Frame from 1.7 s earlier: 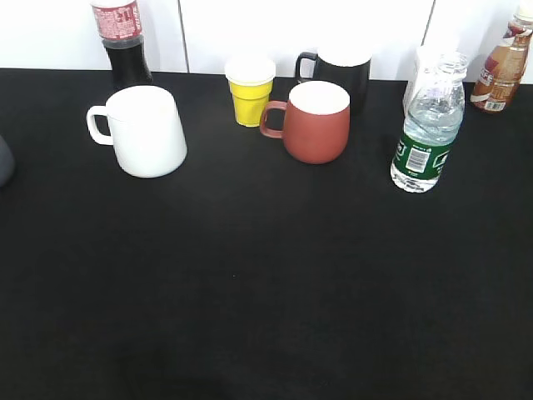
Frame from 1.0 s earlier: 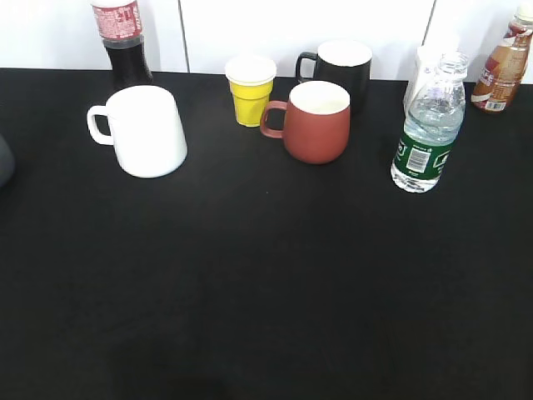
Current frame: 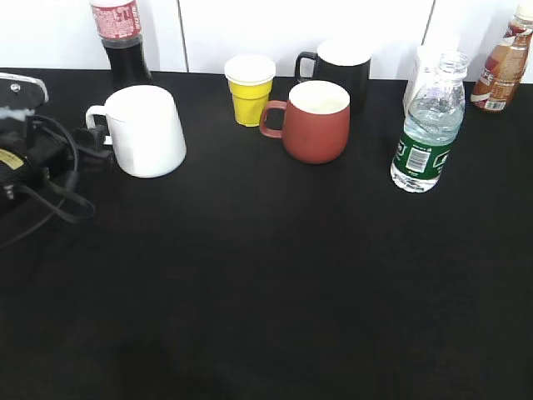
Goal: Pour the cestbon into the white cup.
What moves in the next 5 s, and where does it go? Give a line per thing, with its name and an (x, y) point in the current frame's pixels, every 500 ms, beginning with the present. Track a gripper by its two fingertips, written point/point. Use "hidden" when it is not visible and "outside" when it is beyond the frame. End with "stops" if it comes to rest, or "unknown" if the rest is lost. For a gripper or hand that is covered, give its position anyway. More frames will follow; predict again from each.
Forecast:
white mug: (142, 131) (145, 127) (148, 124) (173, 109) (205, 91) (207, 96) (209, 102) (209, 102) (252, 143) (334, 139) (372, 120)
clear water bottle with green label: (429, 125) (429, 125) (429, 125) (429, 125) (429, 125) (429, 125) (429, 125) (430, 122) (445, 80) (476, 39) (489, 30)
robot's left gripper: (58, 130)/(98, 133) (65, 121)/(102, 125) (108, 107)/(118, 110) (134, 56)/(138, 57) (161, 46)/(165, 48) (167, 52)/(171, 54) (168, 54)/(171, 56) (168, 55)/(171, 56) (189, 83)/(192, 85) (322, 79)/(326, 82) (333, 57)/(337, 60)
robot's right gripper: outside outside outside outside outside outside (428, 183)/(476, 179) (390, 138)/(432, 133) (403, 131)/(437, 125) (444, 33)/outside (455, 32)/outside

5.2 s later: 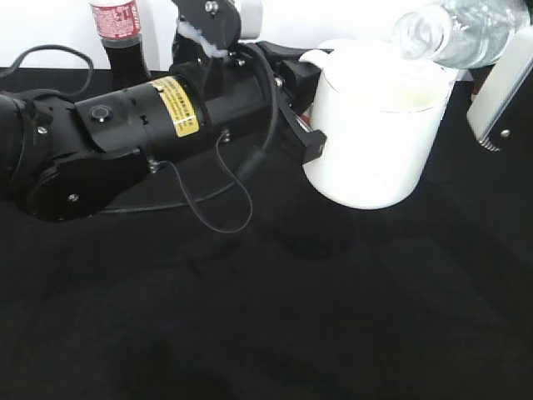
white mug: (372, 124) (376, 118) (376, 118) (343, 110) (275, 80) (206, 51) (172, 95) (164, 122) (162, 120) (164, 124) (164, 124)
clear water bottle with green label: (488, 30) (489, 23) (490, 17) (493, 19) (500, 28) (508, 37) (506, 45) (504, 47) (505, 48) (485, 89) (450, 111)
robot's left gripper: (333, 61)/(336, 64) (335, 51)/(339, 54) (335, 56)/(338, 58) (333, 63)/(336, 66) (332, 65)/(336, 67) outside (104, 63)/(108, 64) (121, 101)/(124, 102) (114, 119)/(129, 121) (80, 134)/(99, 137) (80, 107)/(100, 111)
robot's right gripper: (458, 27)/outside (473, 1)/outside outside outside outside (488, 42)/outside (470, 66)/(515, 49) (470, 65)/(515, 49) (471, 61)/(516, 45) (452, 106)/(494, 97) (411, 147)/(456, 149)

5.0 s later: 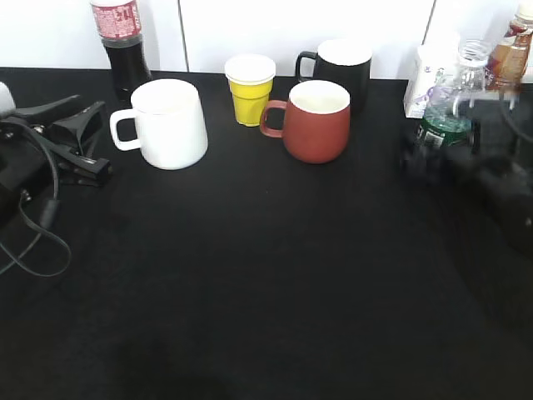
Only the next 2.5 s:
robot's left gripper: (80, 107)/(99, 111) (95, 151)/(113, 151) outside outside stops
robot's right gripper: (414, 138)/(456, 139) (447, 185)/(498, 194) outside stops

